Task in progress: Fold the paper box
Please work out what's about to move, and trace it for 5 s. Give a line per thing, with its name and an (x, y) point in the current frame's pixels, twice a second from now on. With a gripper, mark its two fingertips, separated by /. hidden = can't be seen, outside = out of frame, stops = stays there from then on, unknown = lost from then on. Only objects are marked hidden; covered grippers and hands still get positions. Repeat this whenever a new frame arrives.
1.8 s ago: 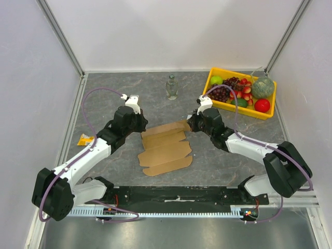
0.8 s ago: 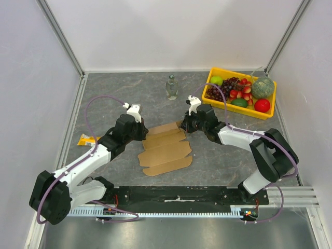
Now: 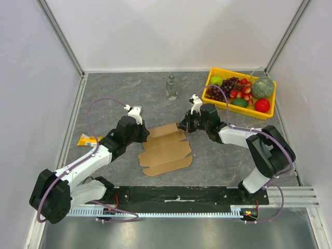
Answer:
robot's right gripper: (177, 126)/(177, 126) (175, 130)/(175, 130) (174, 130)/(174, 130) (181, 131)/(181, 131) (187, 133)/(187, 133) (187, 133)/(187, 133) (183, 132)/(183, 132) (179, 133)/(179, 133) (176, 137)/(176, 137) (179, 135)/(179, 135) (187, 122)/(194, 116)

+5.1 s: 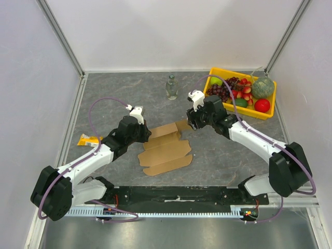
brown cardboard box: (165, 149) (165, 149) (165, 149) (166, 148) (167, 147) (167, 147) (169, 145) stops
robot's right gripper: (188, 123)/(195, 117) (190, 127)/(195, 121) (190, 125)/(193, 121) (189, 123)/(189, 123) (187, 125)/(187, 125) (182, 129)/(182, 129) (181, 126)/(181, 126) (185, 125)/(186, 124) (187, 127)/(188, 127) (189, 139)/(189, 139) (190, 139)/(190, 139)

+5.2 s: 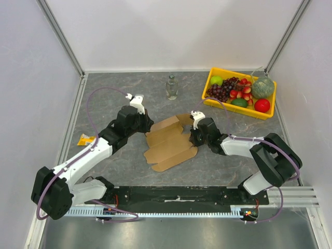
brown cardboard box: (170, 144) (170, 144) (171, 144) (171, 144) (171, 144) (171, 144) (170, 143) (167, 146) (164, 150) stops
robot's left gripper: (153, 122)/(153, 122) (156, 121)/(156, 121) (156, 128)/(156, 128) (156, 128)/(156, 128) (156, 127)/(156, 127) (156, 127)/(156, 127) (156, 127)/(156, 127) (156, 128)/(156, 128) (156, 128)/(156, 128) (149, 133)/(149, 133) (148, 136)/(148, 136)
robot's right gripper: (190, 139)/(190, 139) (190, 139)/(190, 139) (193, 133)/(194, 133) (190, 114)/(199, 107) (192, 120)/(197, 113) (192, 119)/(193, 118) (190, 117)/(190, 117) (182, 123)/(182, 123) (183, 127)/(183, 127) (182, 125)/(182, 125) (179, 128)/(179, 128)

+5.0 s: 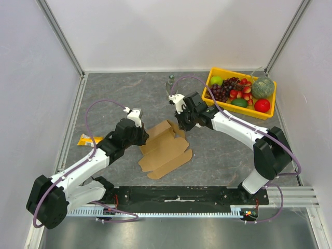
robot's left gripper: (148, 136)/(148, 136) (149, 137)/(149, 137) (150, 138)/(150, 138) (150, 138)/(150, 138) (150, 139)/(150, 139) (150, 138)/(150, 138) (151, 136)/(151, 136) (156, 120)/(156, 120) (155, 114)/(155, 114) (162, 117)/(162, 117) (165, 120)/(165, 120)
robot's right gripper: (179, 128)/(179, 128) (180, 137)/(181, 137) (179, 135)/(182, 133) (186, 122)/(191, 118) (179, 134)/(183, 128) (175, 138)/(179, 131) (172, 138)/(176, 130) (171, 137)/(174, 129) (170, 137)/(174, 128) (170, 136)/(174, 127) (169, 133)/(174, 123)

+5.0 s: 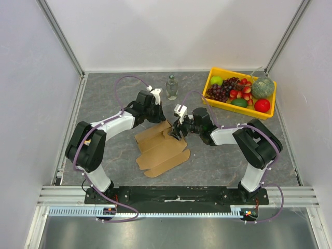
brown cardboard box: (162, 149) (165, 150) (178, 148) stops
robot's left gripper: (165, 120)/(165, 120) (165, 122)/(165, 122) (164, 129)/(164, 129) (165, 129)/(165, 129) (165, 129)/(165, 129) (162, 129)/(162, 129) (149, 120)/(153, 120) (166, 126)/(176, 130) (167, 132)/(176, 138) (164, 133)/(171, 138) (164, 134)/(166, 136)
robot's right gripper: (169, 133)/(174, 124) (169, 131)/(175, 123) (169, 127)/(175, 121) (171, 126)/(173, 123) (171, 125)/(173, 124) (170, 129)/(175, 123) (178, 132)/(186, 126) (204, 116)/(217, 118) (211, 114)/(223, 118) stops

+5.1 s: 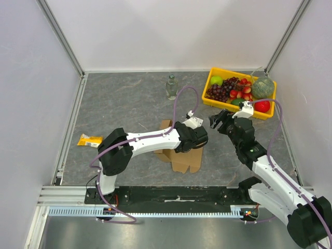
brown cardboard box: (179, 147) (179, 152) (185, 159) stops
small white packet: (195, 121) (195, 121) (195, 121) (195, 121) (195, 121) (195, 121) (195, 121) (195, 121) (192, 118) (182, 144) (177, 145)
robot's left gripper: (164, 135)/(165, 136) (155, 142)/(155, 143) (159, 145)/(159, 145) (162, 145)/(163, 145) (161, 144)/(162, 144) (162, 144)/(162, 144) (161, 147)/(162, 147) (161, 148)/(162, 148) stops
robot's right gripper: (210, 116)/(223, 120) (209, 118)/(222, 121) (203, 113)/(216, 113) (195, 117)/(206, 113) (191, 122)/(201, 114) (188, 122)/(196, 114) (188, 123)/(194, 116) (190, 121)/(193, 118) (189, 113)/(192, 111) (176, 143)/(182, 136) (187, 133)/(200, 127)

